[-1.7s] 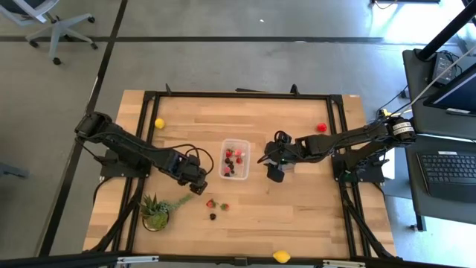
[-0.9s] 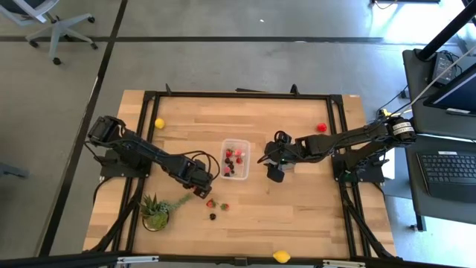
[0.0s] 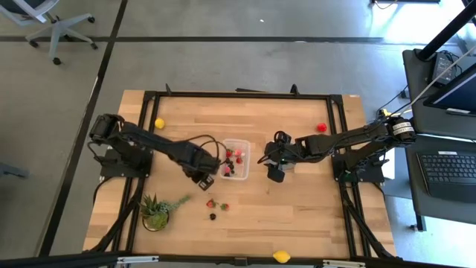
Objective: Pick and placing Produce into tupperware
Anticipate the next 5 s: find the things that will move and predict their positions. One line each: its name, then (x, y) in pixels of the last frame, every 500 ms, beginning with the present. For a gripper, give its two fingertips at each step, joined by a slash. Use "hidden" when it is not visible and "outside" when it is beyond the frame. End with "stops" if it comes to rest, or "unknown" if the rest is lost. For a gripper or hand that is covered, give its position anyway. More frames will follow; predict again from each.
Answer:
robot's left gripper: (197, 175)/(199, 177) (230, 151)/(232, 154) (234, 157)/(236, 160) (233, 153)/(237, 161) (213, 157)/(218, 168) (204, 181)/(206, 193) (207, 190)/(208, 202) (209, 191)/(210, 203) (212, 197)/(213, 209) (212, 196)/(213, 208) (212, 197)/(212, 205)

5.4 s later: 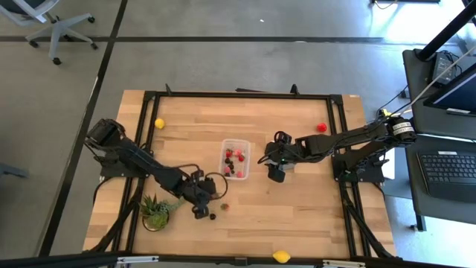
large red strawberry: (215, 196) (224, 197) (236, 204) (244, 208) (244, 208) hidden hidden hidden hidden (230, 161) (230, 158)
robot's left gripper: (212, 195)/(213, 199) (214, 180)/(214, 180) (215, 178)/(215, 178) (212, 186)/(212, 186) (211, 186)/(211, 186) (205, 190)/(205, 190) (205, 191)/(205, 191) (205, 190)/(205, 190) (204, 190)/(204, 190) (204, 189)/(204, 191) (205, 185)/(203, 195)
robot's right gripper: (265, 165)/(269, 151) (265, 165)/(269, 151) (266, 173)/(268, 160) (256, 185)/(257, 172) (246, 199)/(247, 184) (237, 217)/(237, 202) (243, 214)/(243, 202) (241, 212)/(242, 205) (233, 183)/(234, 176) (235, 158)/(238, 151) (231, 160)/(235, 152)

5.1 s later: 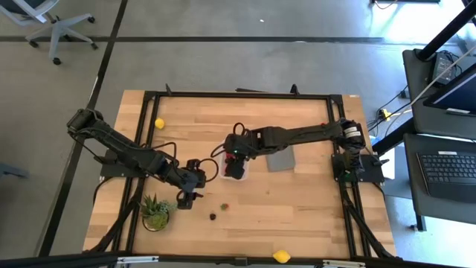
robot's left gripper: (205, 185)/(203, 195) (209, 185)/(208, 195) (218, 176)/(218, 186) (229, 185)/(227, 195) (229, 197)/(227, 207) (232, 203)/(230, 213) (229, 201)/(228, 211) stops
robot's right gripper: (229, 161)/(233, 151) (249, 173)/(253, 161) (271, 179)/(274, 167) (280, 180)/(282, 169) stops

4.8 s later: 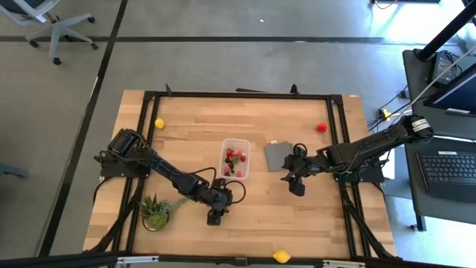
small leafy strawberry: hidden hidden (218, 208) hidden hidden hidden (234, 170) stops
robot's left gripper: (229, 203)/(228, 211) (227, 204)/(226, 209) (222, 203)/(221, 209) (229, 171)/(230, 176) (231, 161)/(233, 167) (230, 168)/(230, 176) (215, 197)/(213, 207) (210, 207)/(211, 218) stops

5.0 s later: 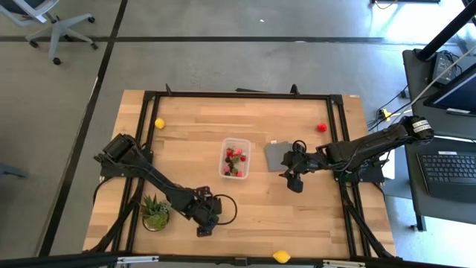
robot's left gripper: (213, 209)/(214, 218) (213, 210)/(213, 214) (214, 211)/(214, 212) (215, 210)/(215, 211) (214, 211)/(214, 211) (216, 203)/(216, 203) (229, 168)/(229, 168) (235, 152)/(235, 153) (238, 150)/(242, 158) (216, 152)/(219, 163) (203, 155)/(207, 167)
robot's right gripper: (279, 176)/(281, 165) (279, 176)/(281, 165) (279, 176)/(281, 165) (279, 176)/(281, 165) (280, 176)/(281, 165) (280, 176)/(281, 165) (280, 175)/(281, 164) (279, 175)/(281, 165) (276, 176)/(277, 166) (266, 172)/(267, 160) (262, 166)/(262, 154)

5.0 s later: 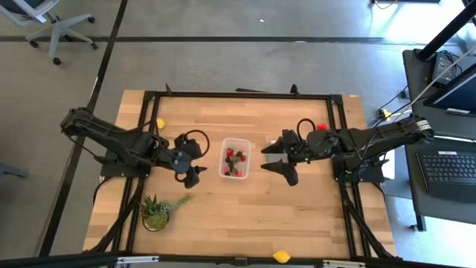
robot's right gripper: (262, 167)/(262, 153) (263, 175)/(260, 156) (255, 212)/(249, 185) (275, 256)/(278, 232) (282, 265)/(282, 242) (281, 267)/(282, 245) (282, 263)/(282, 248) (282, 257)/(281, 246) (259, 203)/(263, 193) (232, 166)/(235, 157) (235, 164)/(240, 150)

